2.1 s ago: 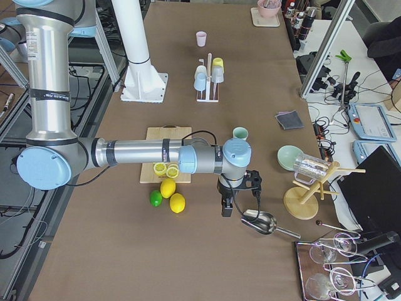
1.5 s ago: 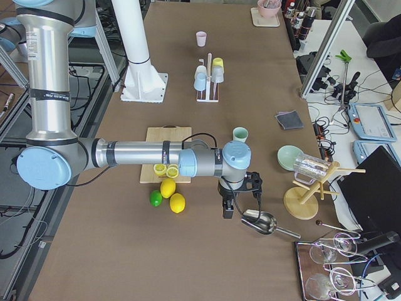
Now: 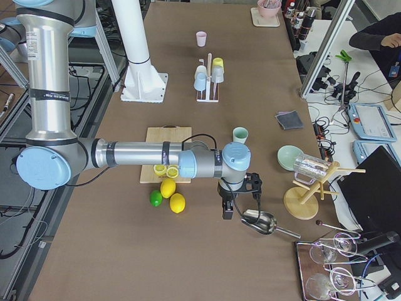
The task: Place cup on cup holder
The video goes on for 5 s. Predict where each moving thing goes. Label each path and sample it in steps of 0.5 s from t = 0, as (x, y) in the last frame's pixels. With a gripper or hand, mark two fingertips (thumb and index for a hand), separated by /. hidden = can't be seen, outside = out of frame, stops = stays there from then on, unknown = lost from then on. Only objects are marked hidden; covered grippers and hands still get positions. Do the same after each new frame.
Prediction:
robot's left gripper: outside outside outside outside outside outside (239, 5)/(236, 11) (238, 18)/(235, 24) (231, 27)/(227, 34) (224, 30)/(219, 37) (223, 30)/(216, 37)
robot's right gripper: (224, 194)/(225, 216) (224, 196)/(225, 217) (232, 186)/(234, 206) (238, 149)/(241, 166) (239, 124)/(241, 139) (252, 120)/(254, 135) (262, 121)/(264, 135) (260, 125)/(265, 138) (256, 125)/(263, 137) (248, 127)/(254, 139) (245, 130)/(252, 142)

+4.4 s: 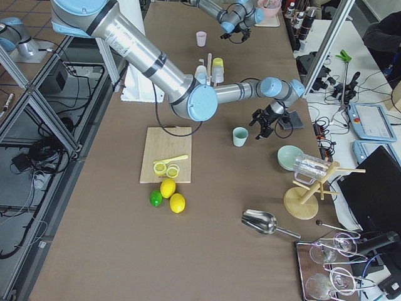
mint green cup: (240, 137) (240, 137) (240, 137) (240, 137) (240, 137) (240, 137) (240, 137) (241, 135) (242, 134) (245, 120) (248, 103)
robot's left gripper: (225, 31)/(220, 38) (223, 31)/(217, 37) (223, 30)/(216, 37) (220, 33)/(214, 39) (215, 37)/(209, 43) (212, 38)/(205, 43) (210, 37)/(203, 42) (208, 36)/(200, 42) (206, 35)/(199, 40) stops
robot's right gripper: (250, 126)/(256, 138) (246, 129)/(252, 141) (244, 133)/(252, 145) (243, 133)/(250, 145) (241, 132)/(247, 145) (239, 132)/(245, 145) (237, 132)/(242, 145) (236, 134)/(241, 145) (237, 133)/(241, 143) (246, 115)/(251, 125) (248, 99)/(254, 108)

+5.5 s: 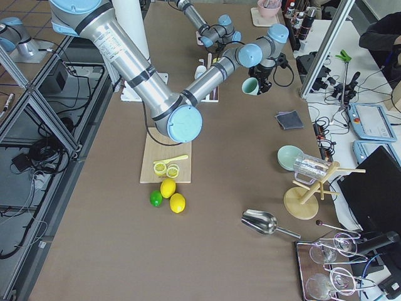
mint green cup: (251, 87) (252, 85) (252, 83) (249, 79) (242, 72) (234, 66) (234, 65) (229, 65) (226, 66) (224, 68) (222, 70)
pink cup: (201, 38) (209, 37) (216, 37) (221, 34) (222, 31) (222, 30) (217, 33) (206, 35) (201, 38) (201, 42) (200, 46)
robot's left gripper: (203, 34)/(198, 38) (205, 32)/(200, 36) (216, 30)/(211, 34) (223, 32)/(218, 36) (224, 28)/(218, 32) (225, 28)/(218, 32) (219, 31)/(212, 35) (208, 33)/(201, 36) (198, 40)/(191, 43) (199, 43)/(193, 47) (202, 45)/(196, 50)
robot's right gripper: (251, 85)/(258, 94) (250, 77)/(259, 86) (253, 71)/(263, 79) (248, 75)/(257, 83) (238, 67)/(246, 75) (230, 59)/(238, 67) (232, 61)/(240, 68) (227, 59)/(236, 66) (223, 61)/(231, 68) (221, 63)/(230, 69) (220, 64)/(228, 71)

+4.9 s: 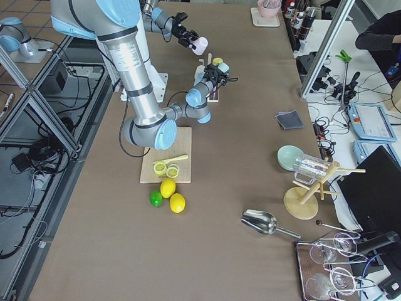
mint green cup: (222, 70) hidden hidden hidden hidden hidden (218, 82) stops
pink cup: (200, 46) (201, 48) (203, 49) (204, 51) (204, 53) hidden hidden (201, 66) stops
robot's left gripper: (202, 45)/(196, 49) (203, 47)/(198, 52) (205, 48)/(200, 53) (206, 50)/(201, 55) (206, 51)/(201, 56) (205, 53)/(200, 58) (206, 51)/(199, 57) (218, 38)/(211, 43) (241, 24)/(234, 31) (244, 1)/(243, 7) outside
robot's right gripper: (219, 64)/(228, 71) (220, 64)/(229, 71) (222, 62)/(234, 71) (227, 59)/(240, 68) (246, 53)/(259, 63) (259, 55)/(270, 65) (259, 72)/(266, 82) (252, 93)/(256, 105) (245, 135)/(240, 151) (237, 179)/(230, 197) (227, 194)/(223, 216)

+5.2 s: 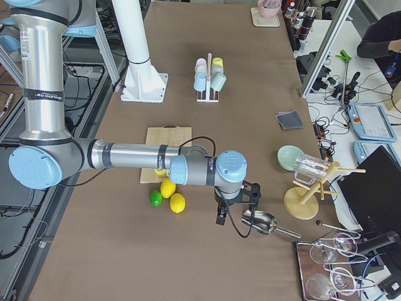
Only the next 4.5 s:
person's hand: (399, 48)/(399, 52) (399, 47)/(399, 52) (400, 47)/(400, 51) (400, 47)/(400, 51) (400, 47)/(400, 51) (378, 54)/(376, 57) (354, 61)/(349, 64) stops

